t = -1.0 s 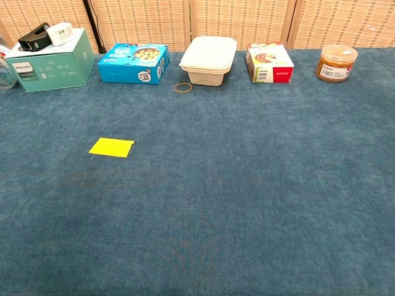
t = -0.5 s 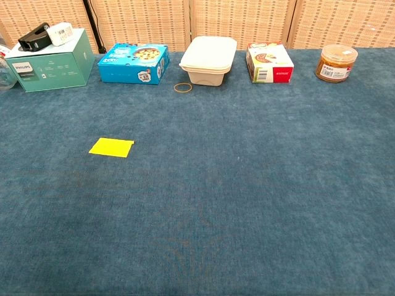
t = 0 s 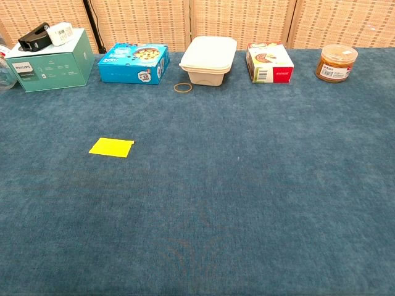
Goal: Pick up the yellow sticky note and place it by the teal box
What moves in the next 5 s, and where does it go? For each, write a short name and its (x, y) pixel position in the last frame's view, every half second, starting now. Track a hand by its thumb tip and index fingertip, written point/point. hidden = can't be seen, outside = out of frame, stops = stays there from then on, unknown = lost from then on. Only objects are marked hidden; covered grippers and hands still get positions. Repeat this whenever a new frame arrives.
five-fingered robot hand: outside (18, 152)/(70, 100) (67, 151)/(111, 112) (94, 163)/(134, 131) (94, 170)/(134, 142) (85, 164)/(123, 138) (88, 154)/(119, 132) (110, 149)/(132, 133) (116, 149)/(131, 136) (119, 149)/(131, 140) (124, 146)/(130, 141)

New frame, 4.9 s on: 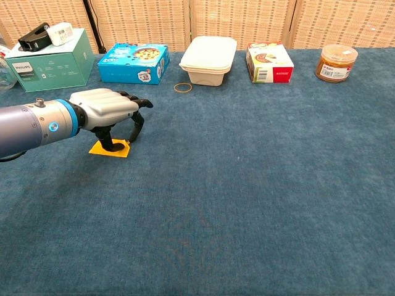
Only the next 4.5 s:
yellow sticky note: (112, 147) (112, 147) (112, 147) (110, 147) (102, 146) (75, 137) (58, 117) (98, 91) (74, 47) (3, 28)
five-fingered robot hand: (123, 147)/(130, 141) (125, 142)/(129, 141) (124, 144)/(128, 142) (122, 143)/(125, 142) (99, 140)/(103, 138) (63, 127)/(68, 125) (42, 109)/(50, 105) (64, 110)/(88, 86) (45, 125)/(81, 58) outside

